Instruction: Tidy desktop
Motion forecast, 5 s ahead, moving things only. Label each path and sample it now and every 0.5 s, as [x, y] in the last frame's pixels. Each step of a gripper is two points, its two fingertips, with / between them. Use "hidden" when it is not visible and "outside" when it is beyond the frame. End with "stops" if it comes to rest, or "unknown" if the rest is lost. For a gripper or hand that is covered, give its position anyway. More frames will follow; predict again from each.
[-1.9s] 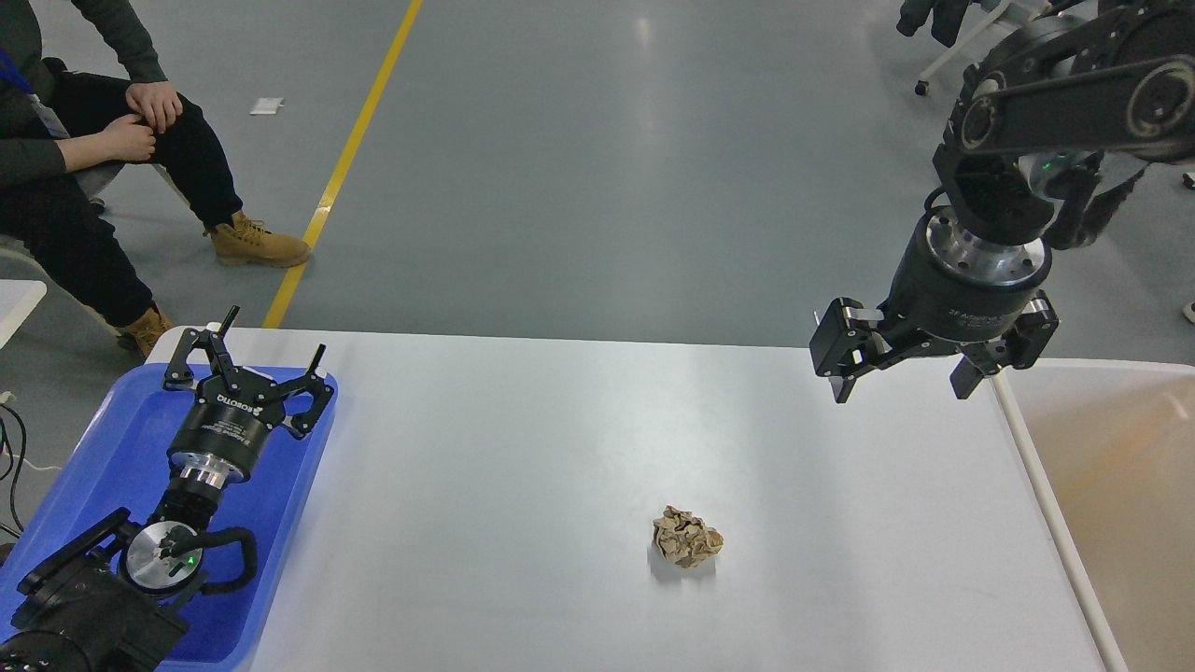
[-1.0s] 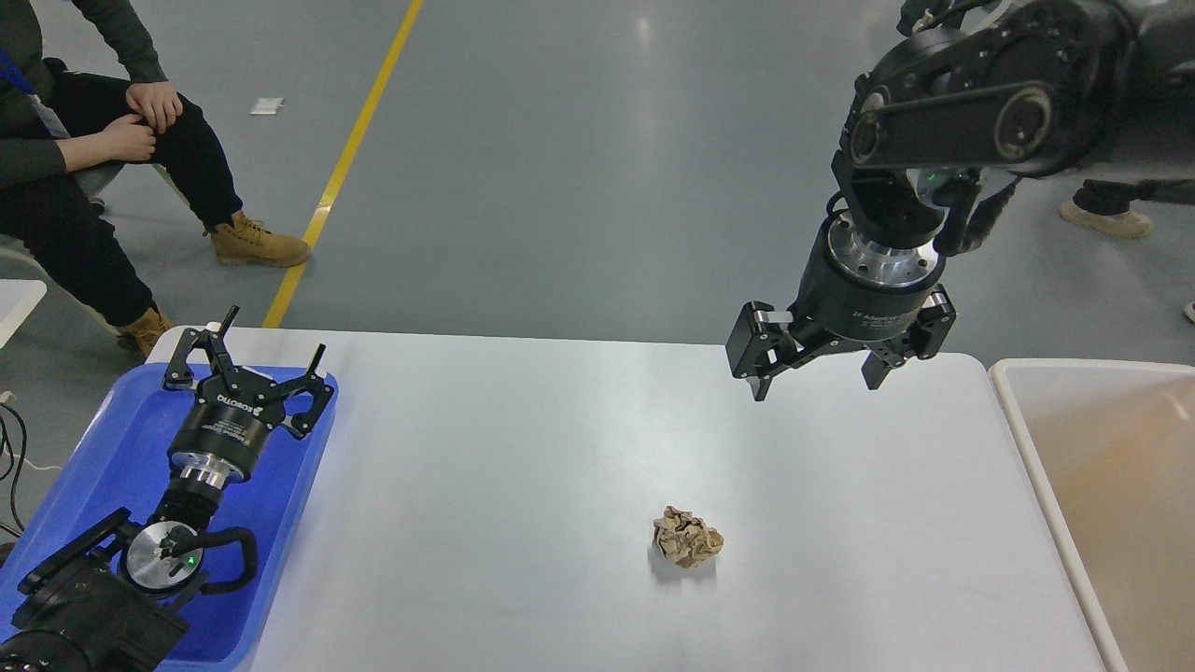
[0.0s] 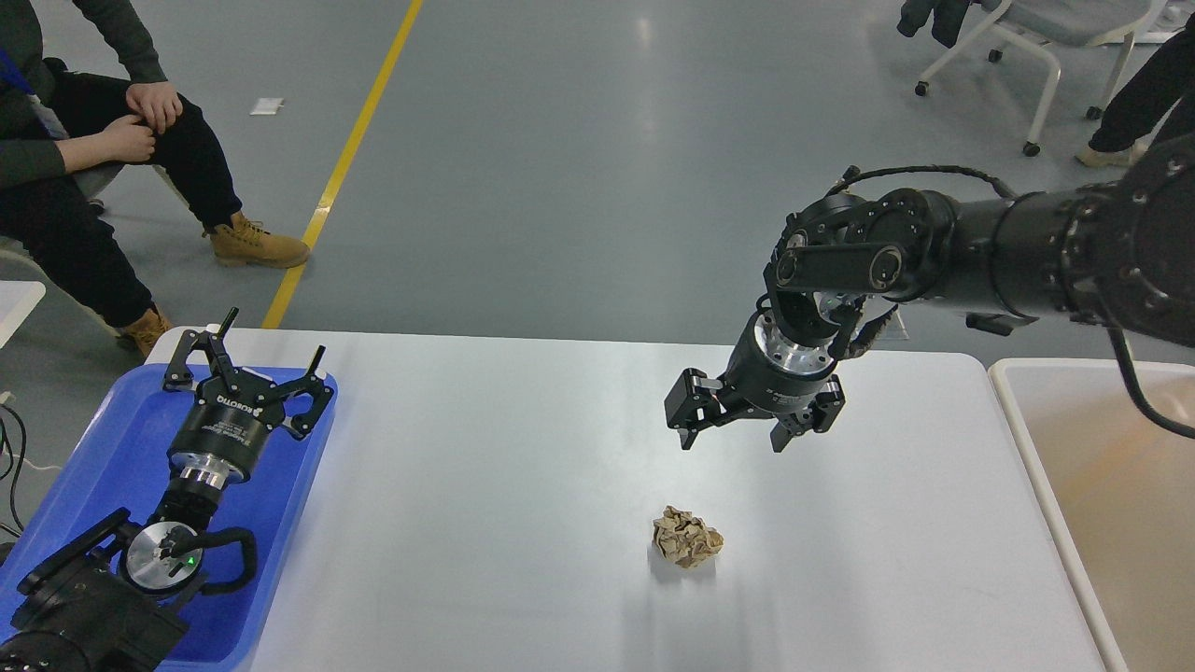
crumpled brown paper ball: [687, 538] [687, 538] [688, 538] [691, 538] [695, 536] [694, 533] [687, 526] [678, 518] [670, 509] [659, 497] [683, 464]
robot's right gripper: [677, 423]/[759, 429] [658, 472]/[734, 484] [660, 504]/[731, 517] [661, 513]/[730, 528] [661, 511]/[728, 528] [665, 510]/[721, 524] [661, 502]/[706, 514] [658, 497]/[698, 509] [669, 493]/[670, 493] [666, 485]/[666, 485] [670, 459]/[670, 459]

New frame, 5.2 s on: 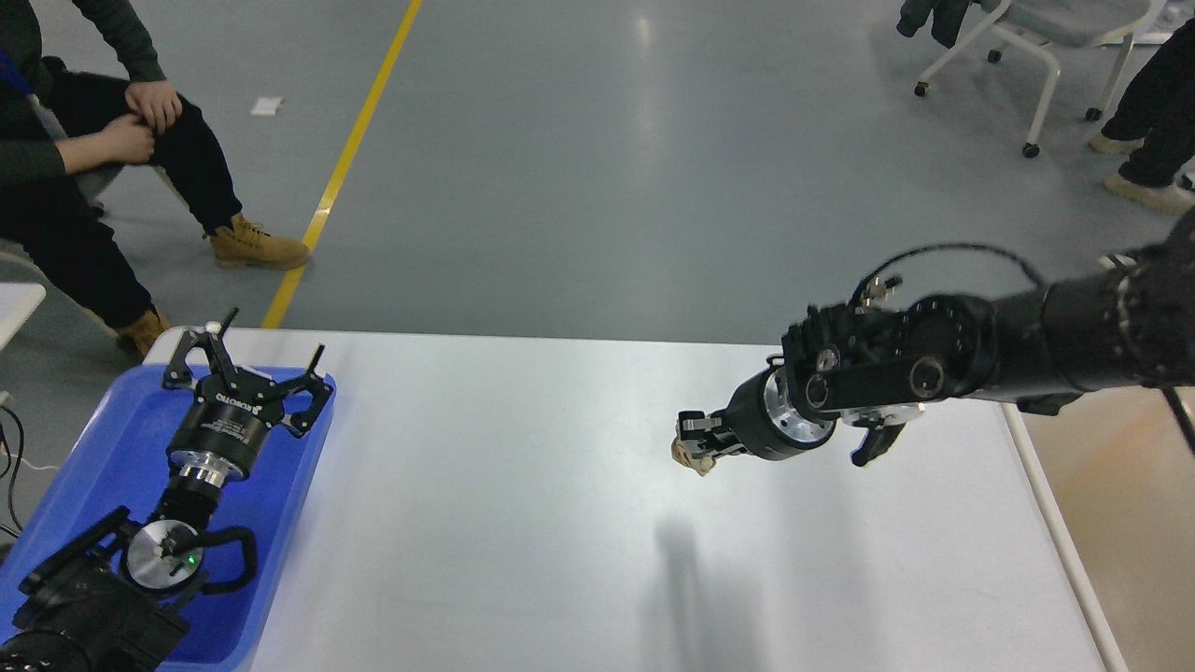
crumpled brown paper ball: [695, 452] [817, 337] hidden hidden hidden hidden hidden hidden hidden hidden hidden
robot's right gripper: [705, 427]/[705, 427] [809, 324]/[809, 324] [969, 157]/[969, 157] outside outside outside outside/[1192, 498] outside/[1179, 576] outside/[1188, 577] outside/[1190, 493] [1156, 281]/[1117, 352]

